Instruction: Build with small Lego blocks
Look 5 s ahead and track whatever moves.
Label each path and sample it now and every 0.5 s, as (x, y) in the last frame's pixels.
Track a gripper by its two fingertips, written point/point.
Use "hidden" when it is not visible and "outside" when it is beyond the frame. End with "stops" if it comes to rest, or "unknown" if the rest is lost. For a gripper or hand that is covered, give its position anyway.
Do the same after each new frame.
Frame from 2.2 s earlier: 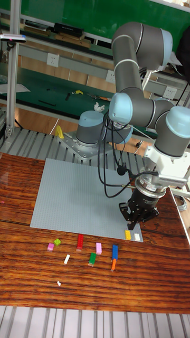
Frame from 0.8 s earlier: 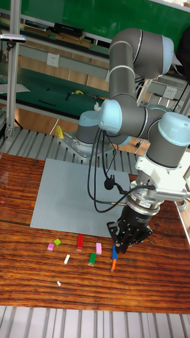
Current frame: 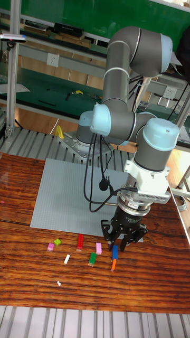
blue Lego brick: (115, 252) (115, 252) (115, 252) (115, 252) (115, 252) (115, 253) (116, 253) (116, 253) (117, 251) (119, 242) (122, 234)
black two-finger gripper: (110, 249)/(122, 251) (110, 249)/(122, 250) (110, 248)/(121, 249) (110, 251)/(121, 252) (110, 254)/(121, 255) (111, 254)/(120, 256) (112, 254)/(120, 256) (113, 254)/(120, 255) (114, 252)/(121, 254) (116, 243)/(123, 245) (118, 235)/(125, 236)

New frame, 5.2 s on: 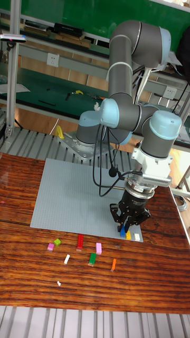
black two-finger gripper: (119, 231)/(126, 232) (118, 232)/(125, 233) (116, 233)/(123, 234) (116, 233)/(123, 234) (116, 233)/(123, 234) (116, 233)/(123, 234) (116, 232)/(123, 233) (118, 230)/(124, 231) (119, 229)/(126, 230) (118, 230)/(125, 231) (117, 231)/(123, 233)

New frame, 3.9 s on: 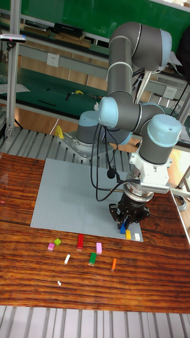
blue Lego brick: (123, 227) (122, 229) (120, 230) (119, 231) stops
black two-finger gripper: (119, 228)/(126, 229) (118, 230)/(125, 231) (117, 231)/(124, 232) (116, 233)/(122, 234) (116, 233)/(122, 234) (116, 233)/(123, 234) (115, 232)/(123, 234) (112, 230)/(124, 231) (108, 228)/(124, 229) (116, 227)/(123, 228) (120, 228)/(122, 229)

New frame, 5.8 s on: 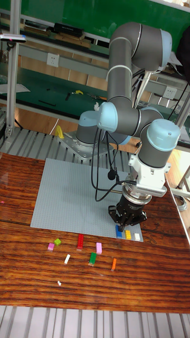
black two-finger gripper: (120, 231)/(122, 231) (120, 231)/(122, 231) (119, 231)/(122, 232) (121, 232)/(124, 232) (123, 232)/(126, 233) (117, 246)/(123, 247) (110, 259)/(120, 261) (108, 264)/(119, 267) (110, 265)/(120, 267) (110, 265)/(119, 267) (110, 264)/(118, 266)

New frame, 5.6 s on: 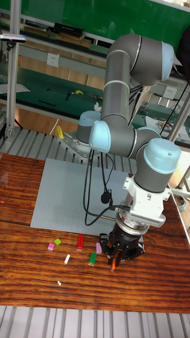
thin orange Lego brick: (114, 264) (114, 260) (115, 254) (117, 236) (114, 233) (112, 231) (112, 232) (112, 233) (112, 233) stops
black two-finger gripper: (110, 264)/(117, 266) (111, 261)/(117, 263) (112, 255)/(117, 256) (114, 236)/(119, 237) (112, 234)/(116, 235) (110, 233)/(115, 233) stops

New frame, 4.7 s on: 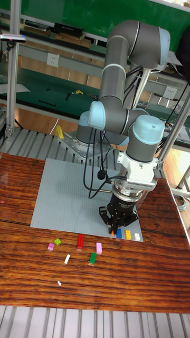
black two-finger gripper: (110, 233)/(115, 234) (110, 233)/(114, 234) (109, 233)/(114, 234) (109, 233)/(113, 234) (109, 233)/(114, 234) (108, 233)/(115, 234) (107, 232)/(116, 234) (106, 232)/(117, 233) (109, 232)/(115, 233) (111, 232)/(114, 233) (111, 234)/(113, 234)

